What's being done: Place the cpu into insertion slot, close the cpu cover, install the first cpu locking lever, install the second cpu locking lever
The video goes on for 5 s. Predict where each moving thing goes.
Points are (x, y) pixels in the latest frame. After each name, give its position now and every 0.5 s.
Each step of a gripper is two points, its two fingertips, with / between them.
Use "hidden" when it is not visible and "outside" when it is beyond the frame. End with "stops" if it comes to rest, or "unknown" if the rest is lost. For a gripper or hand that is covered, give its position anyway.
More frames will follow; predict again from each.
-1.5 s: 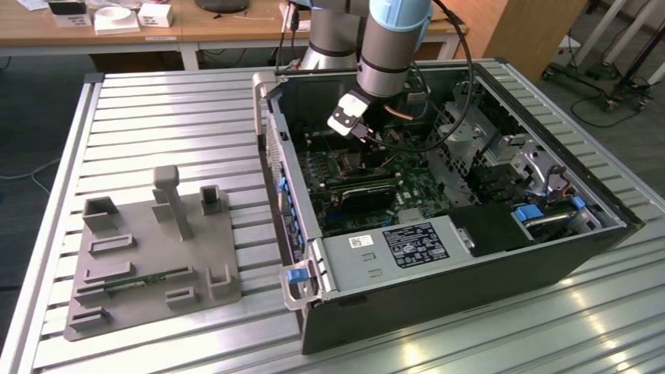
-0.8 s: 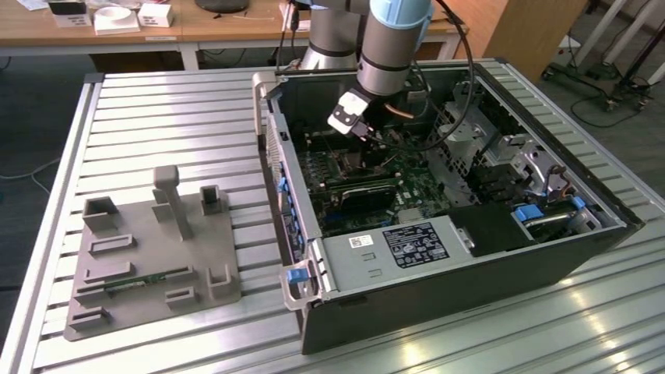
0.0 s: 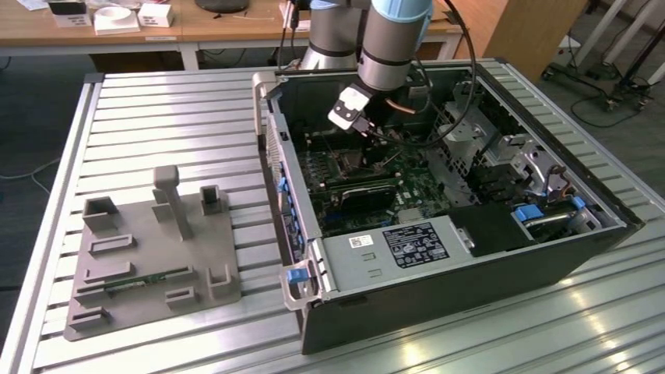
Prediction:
gripper: (365, 169)/(357, 150) (366, 168)/(357, 149) (366, 168)/(357, 149) (364, 163)/(359, 153) (362, 160)/(360, 156) (362, 158)/(361, 158) stops

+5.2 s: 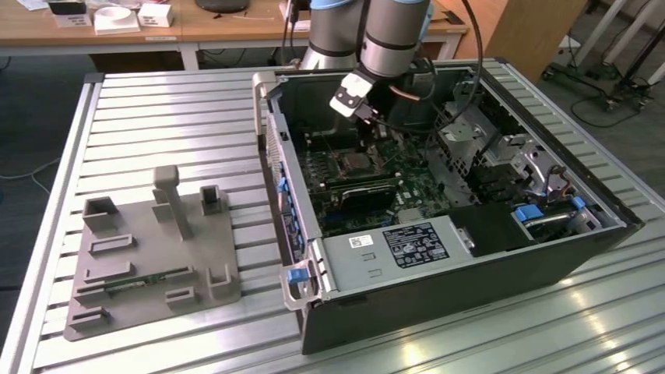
gripper: (363, 152)/(363, 152) (364, 148)/(364, 147) (365, 142)/(365, 142) (366, 140)/(366, 140) (366, 140)/(366, 140) (371, 139)/(371, 139) (372, 137)/(372, 137) (373, 136)/(373, 136) (383, 135)/(383, 135) (392, 134)/(392, 134) (398, 134)/(398, 134)

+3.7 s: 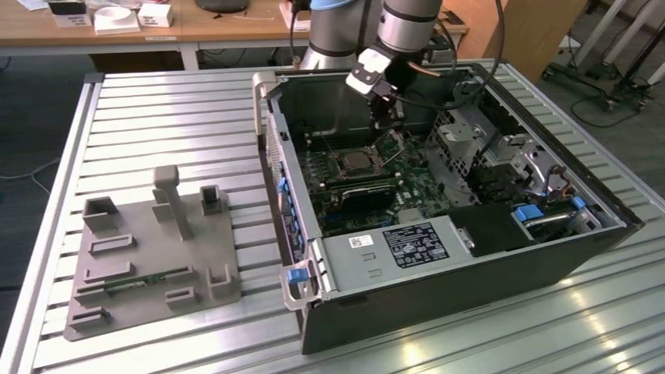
gripper: (377, 135)/(377, 135) (388, 135)/(388, 135) (395, 134)/(394, 134) (400, 133)/(400, 133) (406, 133)/(406, 133) (411, 132)/(411, 132) (412, 135)/(412, 134) (411, 138)/(411, 138) (409, 141)/(409, 141) stops

